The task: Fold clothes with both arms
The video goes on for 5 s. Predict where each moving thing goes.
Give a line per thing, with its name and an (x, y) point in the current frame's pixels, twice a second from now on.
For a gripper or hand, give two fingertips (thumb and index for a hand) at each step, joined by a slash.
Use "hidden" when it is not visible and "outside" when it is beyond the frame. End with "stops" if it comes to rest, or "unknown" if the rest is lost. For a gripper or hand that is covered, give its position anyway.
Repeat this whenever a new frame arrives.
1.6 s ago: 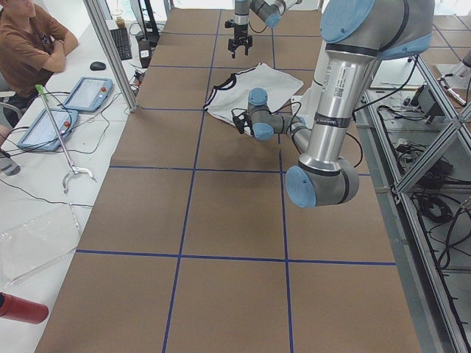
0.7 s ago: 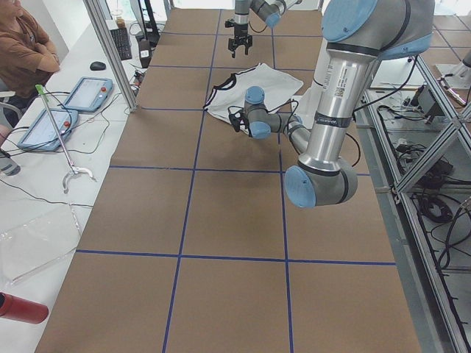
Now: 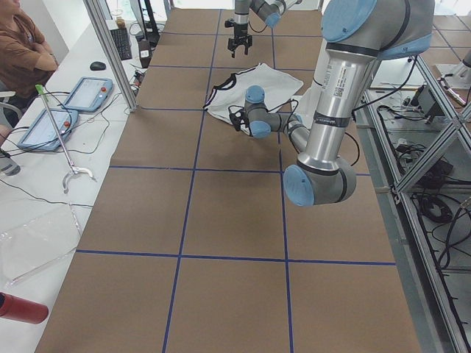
white T-shirt with black trim: (252, 96) (252, 96) (252, 96) (248, 96) (243, 97) (236, 99) (229, 103) (222, 106) stops
hand on the right: outside outside (35, 7)/(34, 1) (38, 8)/(36, 3) (41, 11)/(38, 6) (43, 13)/(40, 8) (43, 13)/(39, 8) (43, 13)/(39, 9) (43, 13)/(39, 9) (43, 12)/(40, 8) (43, 8)/(39, 3)
robot's left gripper: (251, 135)/(247, 128) (252, 136)/(248, 129) (253, 136)/(249, 130) (252, 134)/(251, 132) (241, 132)/(241, 132) (195, 126)/(195, 126) (173, 120)/(172, 120) (176, 117)/(174, 110) (185, 118)/(183, 108) stops
robot's right gripper: (234, 58)/(246, 56) (234, 58)/(246, 56) (234, 58)/(246, 56) (234, 59)/(246, 56) (234, 58)/(246, 55) (232, 58)/(244, 55) (229, 58)/(241, 56) (232, 65)/(244, 63) (248, 81)/(260, 79) (259, 87)/(271, 85) (260, 89)/(272, 86)

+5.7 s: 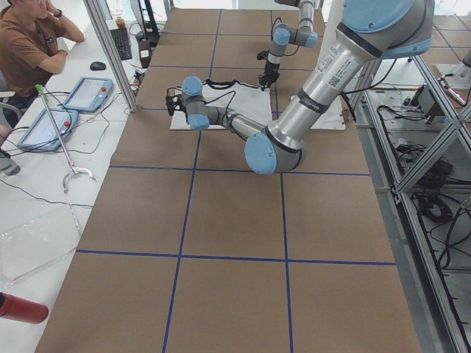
robot's left gripper: (188, 122)/(186, 113) (189, 124)/(187, 114) (212, 119)/(209, 110) (252, 120)/(248, 112) (272, 131)/(267, 124) (275, 129)/(272, 123) (273, 129)/(270, 124) (272, 128)/(271, 127) (274, 119)/(274, 119) (280, 101)/(280, 101) (251, 96)/(251, 96)
robot's right gripper: (262, 91)/(269, 89) (264, 89)/(265, 89) (265, 86)/(266, 86) (268, 85)/(269, 85) (268, 85)/(269, 85) (268, 85)/(269, 85) (268, 84)/(269, 84) (269, 84)/(269, 84) (270, 84)/(271, 84) (276, 75)/(277, 75) (247, 66)/(248, 66)

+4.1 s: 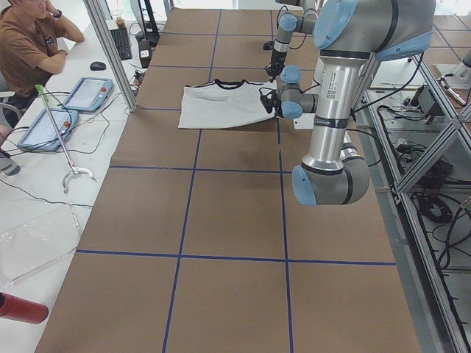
white T-shirt with black trim: (228, 104) (225, 105) (222, 105) (219, 106) (217, 105) stops
robot's left gripper: (276, 115)/(276, 115) (275, 98)/(275, 98) (242, 97)/(242, 97) (218, 106)/(218, 106) (200, 112)/(200, 112) (182, 126)/(182, 116) (175, 132)/(176, 121) (174, 149)/(179, 138) (165, 173)/(175, 162) (164, 217)/(178, 196) (180, 222)/(191, 199)
robot's right gripper: (272, 83)/(272, 83) (272, 72)/(272, 72) (240, 66)/(241, 66) (216, 73)/(217, 73) (202, 79)/(203, 79) (184, 77)/(191, 75) (179, 60)/(188, 54) (190, 34)/(195, 28) (200, 11)/(202, 4) (207, 5)/outside (209, 8)/(210, 2)

